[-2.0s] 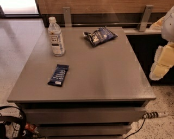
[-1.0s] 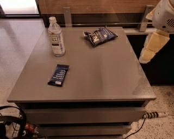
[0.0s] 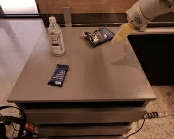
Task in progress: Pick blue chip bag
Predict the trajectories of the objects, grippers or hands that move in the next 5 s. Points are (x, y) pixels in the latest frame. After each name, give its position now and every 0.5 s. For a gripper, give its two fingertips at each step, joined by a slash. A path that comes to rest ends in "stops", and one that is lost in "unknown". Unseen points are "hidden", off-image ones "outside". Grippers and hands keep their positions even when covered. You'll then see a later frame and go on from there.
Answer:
blue chip bag: (100, 36) (100, 36) (100, 36) (100, 36) (100, 36) (100, 36) (100, 37) (97, 36) (96, 35) (94, 34) (94, 34)
robot gripper with yellow fingers: (113, 42)/(126, 13) (108, 42)/(122, 15) (104, 42)/(118, 16) (101, 44)/(115, 19) (100, 44)/(112, 22) (97, 45)/(110, 25) (93, 45)/(106, 28) (93, 42)/(103, 29) (94, 40)/(101, 31) (95, 39)/(100, 32) (95, 39)/(100, 32)

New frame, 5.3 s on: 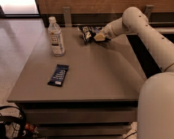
blue chip bag: (94, 34) (94, 34) (94, 34) (94, 34) (94, 34) (94, 34) (94, 34) (94, 34) (94, 34) (95, 33) (97, 27)
robot gripper with yellow fingers: (95, 39)/(100, 32) (95, 39)/(100, 32) (95, 39)/(100, 32) (95, 39)/(100, 32) (95, 39)/(100, 32) (95, 39)/(100, 32) (95, 39)/(100, 32) (95, 39)/(100, 32) (95, 39)/(100, 32) (96, 36)/(100, 30) (99, 29)/(103, 23)

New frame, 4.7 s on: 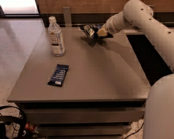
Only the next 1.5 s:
blue chip bag: (95, 32) (97, 25) (99, 21) (99, 17)
robot gripper with yellow fingers: (97, 34)/(101, 27) (99, 27)/(103, 21) (101, 24)/(105, 16) (102, 20)/(107, 12)

